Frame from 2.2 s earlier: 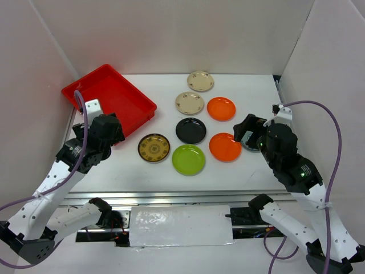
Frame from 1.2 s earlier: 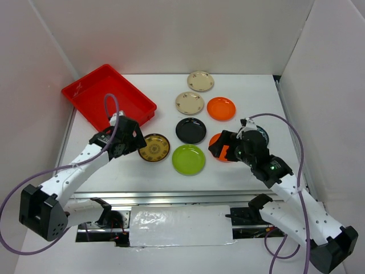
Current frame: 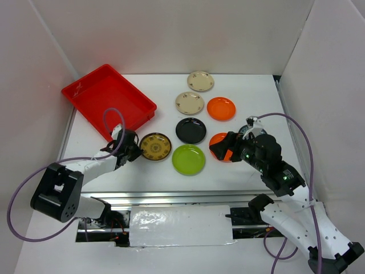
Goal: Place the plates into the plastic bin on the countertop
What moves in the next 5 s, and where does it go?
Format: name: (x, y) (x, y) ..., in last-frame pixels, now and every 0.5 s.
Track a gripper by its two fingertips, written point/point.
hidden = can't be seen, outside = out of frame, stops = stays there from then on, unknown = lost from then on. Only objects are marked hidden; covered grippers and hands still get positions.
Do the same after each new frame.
yellow patterned plate: (155, 147) (149, 130) (118, 97) (120, 108) stops
black plate: (190, 131) (190, 131) (190, 131) (190, 131) (190, 131) (190, 131) (190, 130) (192, 131) (176, 112) (148, 97) (121, 96)
green plate: (188, 159) (188, 159) (188, 159) (188, 159) (188, 159) (188, 159) (188, 159) (188, 159) (187, 164) stops
robot's left gripper: (141, 152)/(141, 152) (133, 134)/(133, 134) (105, 102)/(105, 102) (105, 114)/(112, 104) (131, 103)/(146, 93) (163, 130)/(176, 125) (175, 127)/(178, 126) (178, 129)/(178, 129) (172, 119)/(172, 119) (114, 97)/(114, 97) (108, 104)/(109, 104)
robot's right gripper: (210, 146)/(226, 146) (211, 145)/(226, 145) (207, 142)/(222, 142) (206, 142)/(221, 142) (208, 138)/(223, 139) (213, 137)/(228, 138) (214, 139)/(229, 140) stops

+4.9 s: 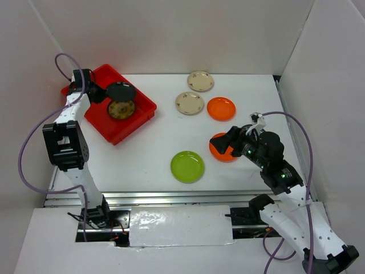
black plate: (121, 92) (121, 107) stops
green plate: (187, 167) (187, 167) (187, 167) (187, 167) (186, 163) (170, 136) (121, 90) (121, 102) (121, 106) stops
robot's left gripper: (106, 95)/(107, 95) (103, 112)/(111, 102) (133, 113)/(148, 105) (162, 154)/(176, 152) (173, 161)/(175, 161) (156, 130)/(156, 130) (111, 96)/(111, 96) (103, 110)/(114, 97) (158, 103)/(173, 97) (201, 135)/(213, 132) (207, 143)/(213, 142)
robot's right gripper: (211, 139)/(226, 140) (212, 139)/(226, 140) (210, 138)/(225, 139) (211, 138)/(225, 139) (211, 138)/(225, 139) (208, 136)/(222, 138) (203, 133)/(216, 137) (202, 134)/(215, 138) (230, 127)/(242, 139) (242, 128)/(253, 141) (242, 129)/(252, 141)

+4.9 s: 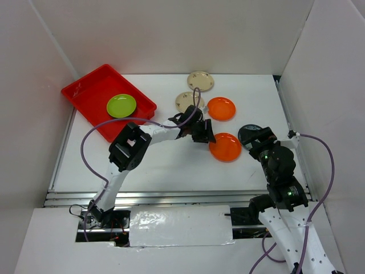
orange plate: (225, 147) (208, 144) (149, 102) (120, 103) (120, 107) stops
blue patterned plate: (253, 138) (253, 138) (253, 138) (253, 138) (253, 138) (253, 138) (253, 138) (253, 138) (252, 136) (225, 122) (191, 131)
robot's left gripper: (207, 142)/(215, 142) (202, 145)/(202, 145) (137, 97)/(137, 97) (107, 107)/(107, 107) (123, 98)/(138, 88) (196, 130)/(209, 127) (202, 141)/(217, 139) (171, 120)/(189, 118) (137, 125)/(155, 120) (160, 128)/(173, 124) (172, 128)/(183, 124)
robot's right gripper: (242, 129)/(253, 141) (241, 129)/(252, 140) (238, 129)/(250, 140) (236, 129)/(248, 139) (233, 129)/(245, 139) (253, 131)/(262, 147) (260, 139)/(266, 157) (259, 146)/(263, 163) (258, 149)/(258, 150) (240, 131)/(240, 131) (206, 136)/(206, 136)

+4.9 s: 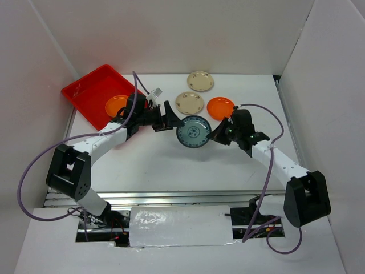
blue patterned plate: (193, 132) (185, 128) (125, 107) (115, 105) (120, 106) stops
orange plate: (221, 108) (221, 108) (221, 108) (221, 108) (221, 108) (220, 107) (219, 113) (186, 116) (173, 112) (113, 94) (117, 100)
robot's left gripper: (173, 127)/(183, 124) (175, 128)/(175, 128) (113, 109)/(113, 109) (102, 113)/(109, 101) (113, 107)/(125, 95) (117, 107)/(133, 97) (145, 112)/(161, 106) (171, 113)/(183, 110) (168, 108)/(168, 108) (103, 93)/(104, 93) (104, 106)/(116, 95)
robot's right gripper: (209, 136)/(209, 136) (199, 134)/(199, 134) (204, 116)/(216, 125) (205, 120)/(217, 128) (219, 115)/(231, 127) (229, 113)/(232, 117) (231, 117)/(231, 117) (202, 121)/(202, 121) (196, 115)/(206, 123) (204, 119)/(214, 128) (201, 119)/(212, 127)

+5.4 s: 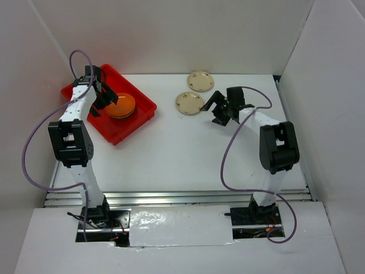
cream floral plate: (189, 103) (191, 104) (188, 105) (175, 108) (157, 108) (121, 95) (119, 101) stops
robot's left gripper: (101, 115)/(115, 104) (105, 105)/(123, 94) (130, 107)/(145, 99) (153, 107)/(163, 102) (157, 105)/(157, 105) (102, 97)/(102, 97) (97, 109)/(107, 95) (98, 103)/(111, 89) (103, 111)/(120, 100) (115, 114)/(132, 105) (117, 114)/(133, 107)
robot's right gripper: (201, 110)/(212, 120) (197, 106)/(201, 110) (208, 114)/(208, 114) (189, 116)/(189, 116) (181, 111)/(189, 118) (195, 114)/(204, 122) (200, 114)/(209, 122) (209, 98)/(218, 111) (209, 81)/(214, 94) (205, 85)/(206, 90) (208, 96)/(208, 96)

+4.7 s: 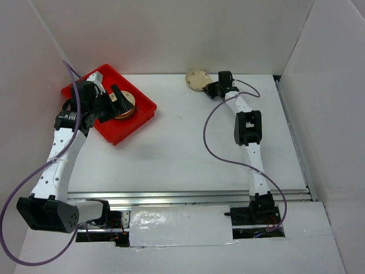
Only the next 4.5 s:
cream floral plate: (198, 80) (193, 77) (146, 92) (135, 103) (128, 108) (118, 100) (119, 101) stops
robot's left gripper: (116, 113)/(133, 105) (110, 112)/(127, 104) (95, 112)/(113, 101) (106, 120)/(117, 108) (117, 110)/(117, 110) (106, 93)/(106, 93) (102, 100)/(114, 88) (91, 100)/(106, 89) (93, 118)/(115, 111) (81, 144)/(104, 136)
robot's right gripper: (204, 90)/(204, 90) (200, 86)/(200, 86) (157, 99)/(157, 99) (148, 108)/(148, 108) (142, 111)/(144, 112) (175, 109)/(186, 117) (192, 112)/(203, 119) (203, 112)/(217, 116) (232, 119)/(253, 122) (244, 133)/(267, 136)

